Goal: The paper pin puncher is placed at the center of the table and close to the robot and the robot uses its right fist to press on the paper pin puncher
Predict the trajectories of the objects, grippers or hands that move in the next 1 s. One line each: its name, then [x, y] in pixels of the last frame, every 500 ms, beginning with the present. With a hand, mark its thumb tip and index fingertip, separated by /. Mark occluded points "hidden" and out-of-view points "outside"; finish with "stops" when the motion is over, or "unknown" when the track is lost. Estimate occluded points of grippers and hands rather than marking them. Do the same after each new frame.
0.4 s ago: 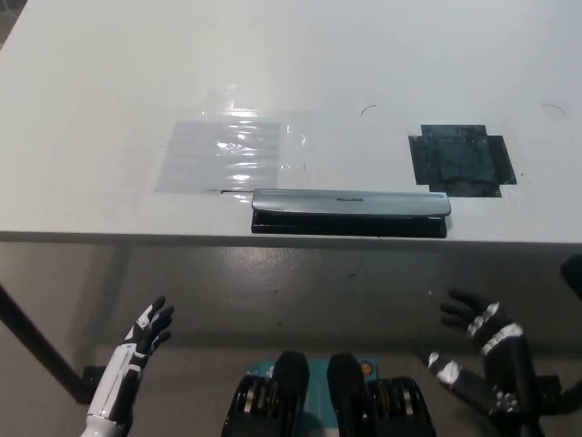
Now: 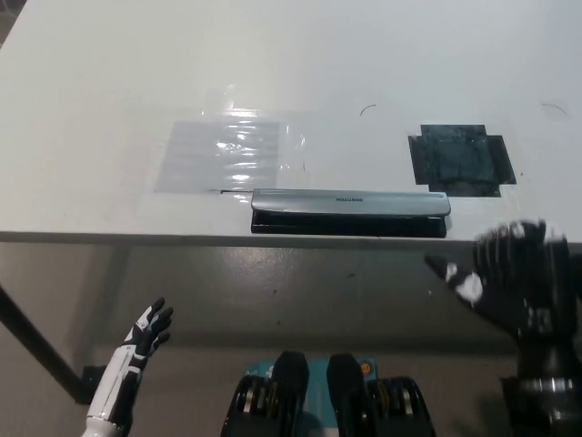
right robot hand: [426, 259]/[477, 255] [325, 66]/[380, 71] [260, 84]/[312, 87]

